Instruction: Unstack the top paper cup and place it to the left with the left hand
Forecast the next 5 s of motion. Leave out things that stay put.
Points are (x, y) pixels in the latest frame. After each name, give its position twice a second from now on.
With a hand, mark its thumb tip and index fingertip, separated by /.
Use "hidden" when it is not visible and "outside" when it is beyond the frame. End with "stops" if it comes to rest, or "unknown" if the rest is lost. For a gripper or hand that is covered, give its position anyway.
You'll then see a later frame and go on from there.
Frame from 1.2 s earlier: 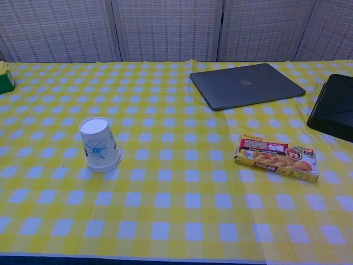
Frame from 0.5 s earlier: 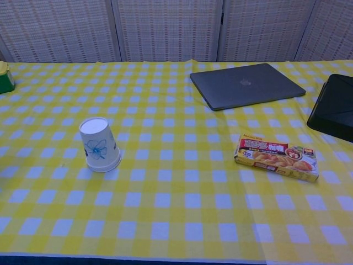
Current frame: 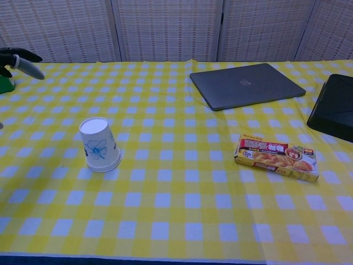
paper cup with blue flower: (99, 143) (99, 143) (99, 143) (99, 143) (99, 143) (98, 144) (98, 142) (94, 130) (75, 114) (47, 109) (44, 134)
left robot hand: (2, 126)/(43, 78) (43, 126)/(80, 88) (67, 137)/(100, 105) (78, 137)/(106, 111) (87, 141)/(111, 118) (84, 139)/(104, 119) (84, 137)/(104, 118) (79, 125)/(100, 105) (57, 108)/(80, 87) (28, 104)/(51, 83) (26, 130)/(47, 110)

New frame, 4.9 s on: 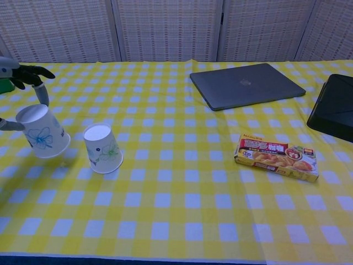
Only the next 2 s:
paper cup with blue flower: (43, 131) (48, 144) (50, 147) stops
left robot hand: (24, 128)/(46, 107) (30, 140)/(51, 121) (30, 142)/(54, 115) (24, 140)/(58, 96) outside

